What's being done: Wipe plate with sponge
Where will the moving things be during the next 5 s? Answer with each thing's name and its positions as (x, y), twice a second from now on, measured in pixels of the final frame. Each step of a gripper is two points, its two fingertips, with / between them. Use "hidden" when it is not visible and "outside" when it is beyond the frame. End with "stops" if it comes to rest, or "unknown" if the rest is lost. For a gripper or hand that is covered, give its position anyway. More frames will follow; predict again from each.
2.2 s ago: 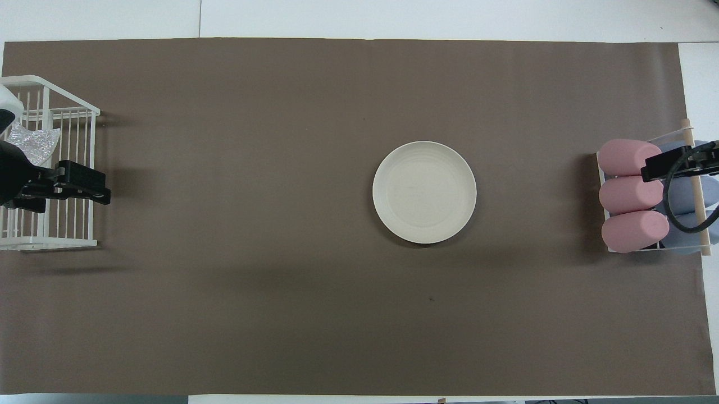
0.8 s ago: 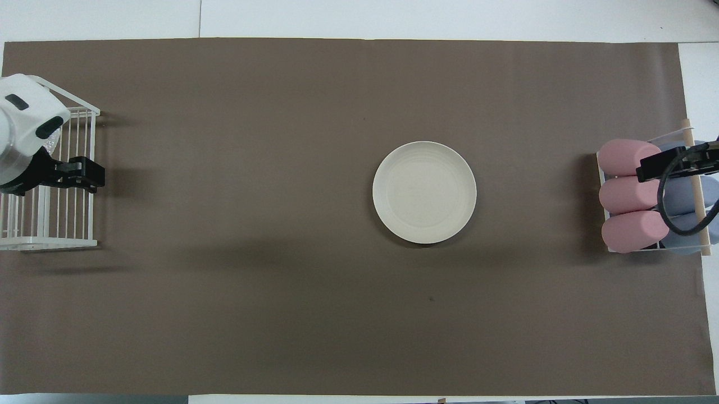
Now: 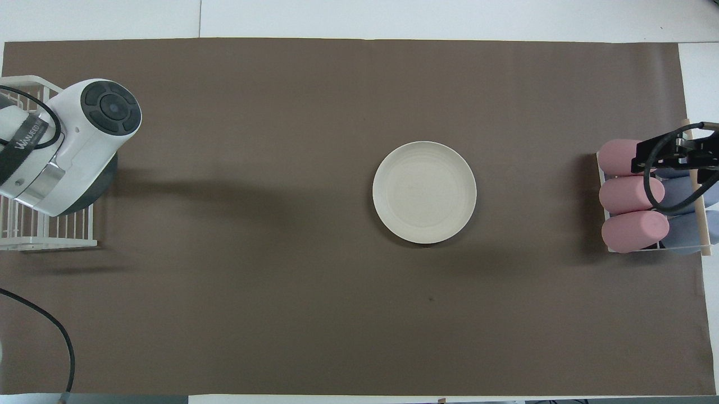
silver mesh sponge: hidden hidden hidden hidden hidden (182, 184) (254, 205) (288, 214) (305, 221) (300, 230) (295, 235)
robot's left gripper: (61, 151)/(2, 130) (50, 147)/(14, 134) (32, 140)/(29, 139) (34, 141)/(30, 141) (96, 158)/(93, 159) (173, 164)/(171, 166) (236, 188)/(235, 190) (285, 201)/(284, 203) (290, 206)/(290, 207) (291, 215)/(291, 217) (291, 224)/(291, 225)
robot's right gripper: (699, 175)/(636, 165) (652, 193)/(598, 158) (577, 215)/(545, 159) (550, 216)/(533, 155) (549, 225)/(532, 165) (526, 230)/(516, 168) (494, 239)/(485, 176) (399, 257)/(400, 194) (337, 284)/(340, 223) (321, 269)/(324, 208) (319, 250)/(320, 223)

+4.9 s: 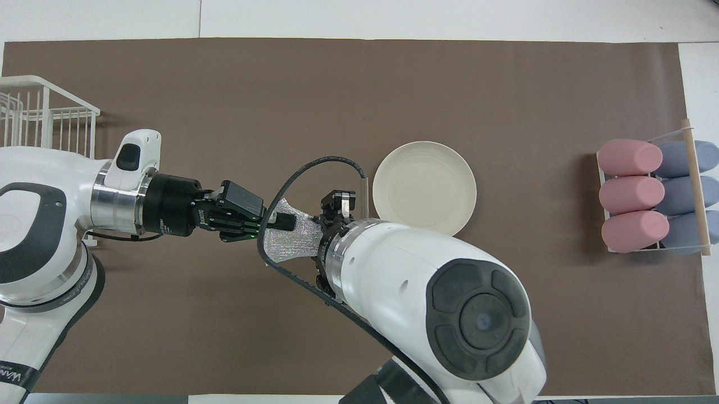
silver mesh sponge: (297, 235) (291, 237) (306, 236) (359, 227) (405, 213) (408, 208) (421, 205) (406, 210) (402, 212) (399, 213) (396, 214)
robot's left gripper: (291, 222)/(291, 224) (292, 225)/(291, 227) (289, 228)/(283, 240) (257, 237)/(228, 250) (199, 228)/(159, 234) (185, 226)/(142, 231) (184, 226)/(141, 230) stops
robot's right gripper: (319, 254)/(321, 219) (318, 240)/(319, 233) (321, 240)/(321, 233) (379, 220)/(378, 214) (425, 204)/(423, 200) (421, 200)/(419, 197) (439, 192)/(437, 189) (424, 198)/(423, 195) (410, 206)/(408, 202) (441, 191)/(439, 187) (415, 203)/(413, 199)

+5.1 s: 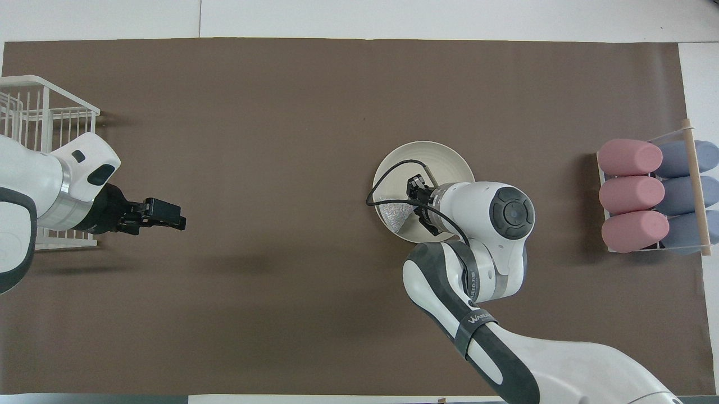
silver mesh sponge: (395, 214) (389, 215) (394, 226) (383, 237) (342, 241) (339, 238) (340, 238) (341, 238) (342, 237) (343, 236) (327, 235)
robot's left gripper: (180, 223)/(137, 228) (180, 223)/(137, 228) (188, 219)/(146, 227) (219, 194)/(195, 219) (255, 182)/(241, 215) (288, 187)/(274, 218) (325, 202)/(308, 229) (341, 218)/(327, 234) (346, 233)/(344, 234) (343, 233)/(341, 234) (317, 232)/(315, 233)
robot's right gripper: (410, 205)/(408, 202) (404, 208)/(402, 204) (413, 219)/(411, 214) (402, 239)/(401, 233) (364, 244)/(363, 237) (367, 238)/(366, 232) (367, 237)/(366, 231) (368, 237)/(367, 231) (368, 236)/(367, 230) (388, 256)/(376, 216) (433, 247)/(399, 200)

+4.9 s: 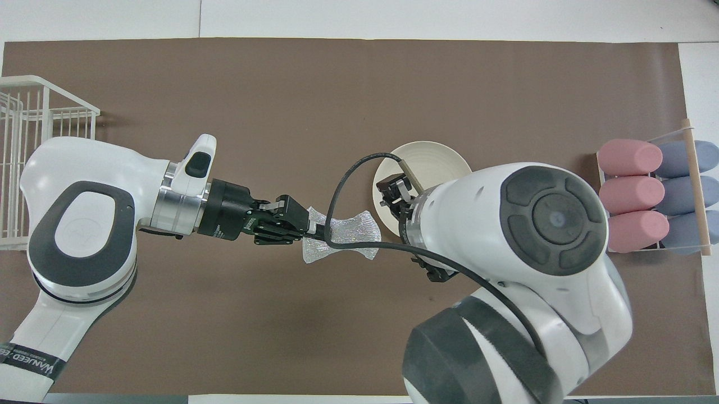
silver mesh sponge: (340, 236) (278, 235) (192, 220) (113, 206) hidden hidden hidden hidden hidden hidden hidden
robot's left gripper: (328, 233)/(326, 235) (270, 231)/(268, 233) (186, 224)/(184, 224) (102, 196)/(98, 197) (7, 159)/(2, 158) outside (16, 152)/(12, 151) (18, 150)/(13, 150) (44, 150)/outside (67, 156)/(10, 156) (92, 147)/(30, 159)
robot's right gripper: (415, 253)/(387, 203) (486, 222)/(442, 187) (570, 192)/(517, 178) (634, 180)/(579, 177) (659, 162)/(601, 166) (698, 165)/(637, 166) (698, 165)/(636, 165) (697, 165)/(636, 165) (694, 159)/(632, 161) stops

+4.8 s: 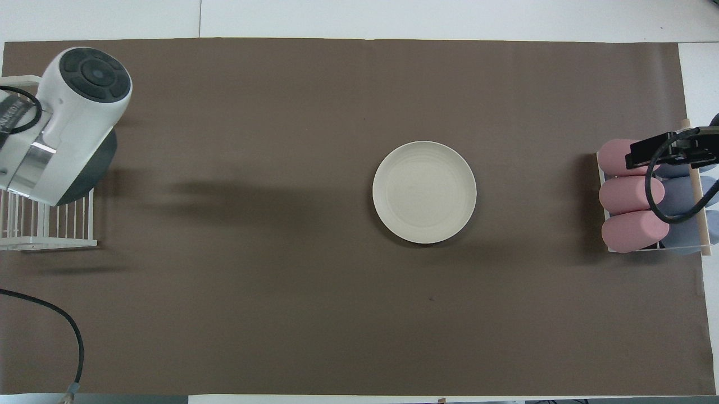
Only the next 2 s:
robot's left gripper: (78, 149)/(17, 156) (101, 152)/(40, 168) (87, 204)/(22, 211) (95, 210)/(32, 212) (97, 202)/(34, 204)

